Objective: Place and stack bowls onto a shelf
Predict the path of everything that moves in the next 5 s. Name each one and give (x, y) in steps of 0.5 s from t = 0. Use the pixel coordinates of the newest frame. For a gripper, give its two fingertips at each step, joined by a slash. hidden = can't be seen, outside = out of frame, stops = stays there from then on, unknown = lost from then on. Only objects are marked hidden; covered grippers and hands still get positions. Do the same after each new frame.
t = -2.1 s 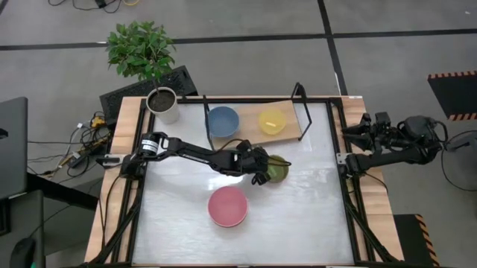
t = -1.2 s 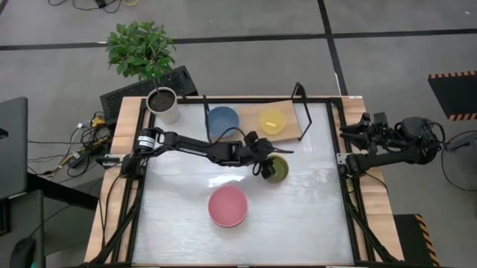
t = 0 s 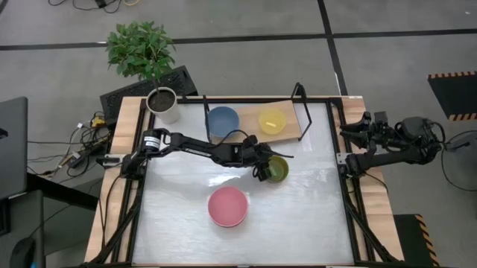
green translucent bowl: (275, 169) (274, 170) (277, 169) (283, 169) (289, 155) (282, 126) (274, 114) (272, 117) stops
orange translucent bowl: (275, 170) (274, 170) (277, 170) (275, 163) (268, 157) stops
robot's left gripper: (269, 154)/(271, 159) (269, 157)/(269, 157) (270, 158)/(270, 158) (278, 156)/(278, 156) (281, 147)/(281, 147) (273, 107)/(273, 107) (267, 107)/(267, 107) (264, 108)/(264, 108) (265, 106)/(270, 110) (272, 98)/(279, 104) (281, 122)/(284, 133)

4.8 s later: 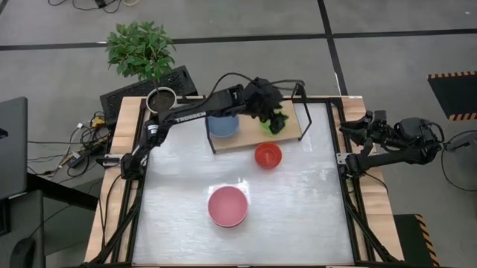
orange translucent bowl: (268, 156) (268, 156) (268, 156) (268, 156) (268, 156) (268, 156) (268, 156) (267, 156) (267, 156) (270, 161) (274, 169)
purple translucent bowl: (268, 156) (268, 156) (268, 156) (268, 156) (268, 156) (268, 156) (268, 156) (267, 156) (267, 156) (270, 161) (274, 170)
robot's left gripper: (283, 108)/(288, 117) (276, 143)/(279, 154) (261, 159)/(263, 171) (243, 153)/(246, 167) (230, 147)/(237, 159) (252, 145)/(259, 156) (258, 141)/(265, 149) (260, 149)/(266, 158) (248, 141)/(254, 152) (247, 147)/(253, 158) (246, 150)/(251, 161)
robot's right gripper: (339, 129)/(340, 123) (310, 154)/(312, 148) (286, 163)/(288, 156) (275, 163)/(278, 156) (283, 150)/(289, 146) (287, 145)/(294, 142) (296, 144)/(302, 142) (281, 142)/(287, 140) (276, 149)/(282, 147) (273, 153)/(282, 150) (274, 179)/(282, 176)

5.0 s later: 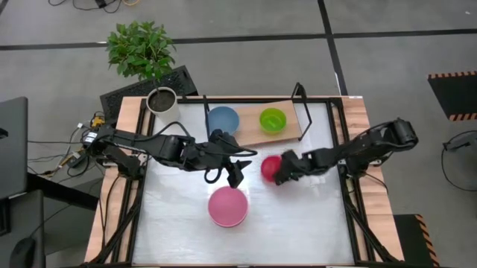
orange translucent bowl: (274, 169) (272, 195) (271, 216) (271, 216) (271, 216) (271, 216) (271, 216) (271, 216) (271, 216) (273, 213) (277, 205)
purple translucent bowl: (274, 170) (272, 196) (271, 217) (271, 217) (271, 217) (271, 217) (271, 217) (271, 217) (271, 217) (273, 214) (277, 206)
robot's left gripper: (246, 150)/(251, 161) (246, 150)/(251, 162) (270, 186)/(270, 198) (270, 194)/(271, 205) (268, 195)/(268, 203) (270, 193)/(271, 200) (269, 189)/(269, 198) (265, 179)/(266, 189) (260, 174)/(260, 183) (256, 171)/(256, 181) (255, 171)/(256, 181)
robot's right gripper: (274, 179)/(282, 176) (279, 182)/(288, 178) (295, 183)/(301, 178) (298, 186)/(304, 182) (297, 187)/(303, 183) (296, 186)/(302, 182) (295, 190)/(302, 185) (291, 207)/(299, 200) (285, 213)/(293, 206) (282, 215)/(290, 207) (281, 192)/(290, 185)

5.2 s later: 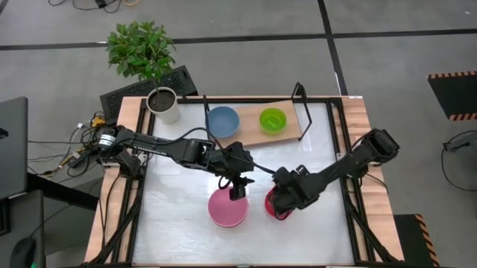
orange translucent bowl: (279, 203) (279, 203) (279, 203) (279, 203) (278, 204) (276, 203) (272, 198) (273, 187) (273, 181) (277, 160) (282, 121)
purple translucent bowl: (279, 203) (279, 203) (279, 203) (279, 204) (278, 204) (276, 204) (272, 199) (273, 188) (271, 180) (264, 160) (269, 160)
robot's left gripper: (254, 171)/(254, 181) (258, 166)/(260, 175) (274, 179)/(276, 188) (273, 188)/(275, 197) (272, 189)/(273, 196) (269, 189)/(269, 190) (269, 184)/(269, 184) (271, 172)/(271, 172) (271, 169)/(271, 169) (272, 146)/(272, 146) (272, 107)/(272, 107)
robot's right gripper: (275, 185)/(284, 178) (284, 179)/(294, 172) (297, 180)/(306, 174) (297, 179)/(306, 173) (297, 179)/(306, 173) (297, 179)/(306, 173) (297, 180)/(306, 174) (299, 183)/(307, 177) (303, 190)/(311, 184) stops

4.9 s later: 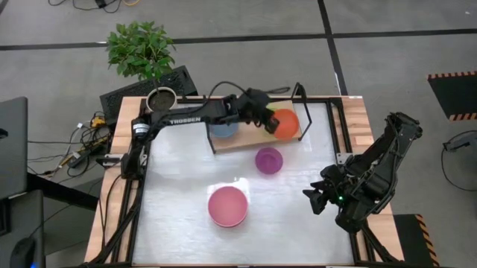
orange translucent bowl: (284, 124) (276, 112) (273, 115) stops
purple translucent bowl: (269, 161) (268, 159) (268, 159) (268, 159) (268, 159) (268, 159) (268, 159) (268, 159) (268, 159) (268, 159) (259, 156)
robot's left gripper: (275, 113)/(275, 113) (267, 103)/(267, 103) (265, 106)/(265, 106) (261, 104)/(265, 107) (268, 99)/(268, 99) (267, 107)/(267, 107) (280, 108)/(280, 108) (273, 156)/(272, 161) (268, 166)/(267, 174) (263, 168)/(262, 175) (260, 169)/(260, 169)
robot's right gripper: (303, 191)/(310, 184) (302, 189)/(310, 183) (302, 186)/(310, 179) (301, 183)/(310, 177) (301, 181)/(310, 175) (302, 181)/(311, 176) (303, 181)/(312, 175) (306, 186)/(314, 179) stops

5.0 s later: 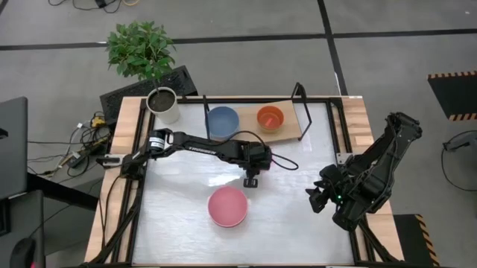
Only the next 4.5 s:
purple translucent bowl: (259, 156) (270, 166) (276, 152) (272, 112) (270, 113) stops
robot's left gripper: (260, 169)/(260, 169) (270, 177)/(270, 177) (279, 167)/(279, 167) (276, 124)/(276, 124) (274, 123)/(274, 123) (275, 123)/(275, 125) (276, 118)/(277, 123) (242, 112)/(243, 114) (237, 120)/(237, 120) (245, 121)/(245, 121)

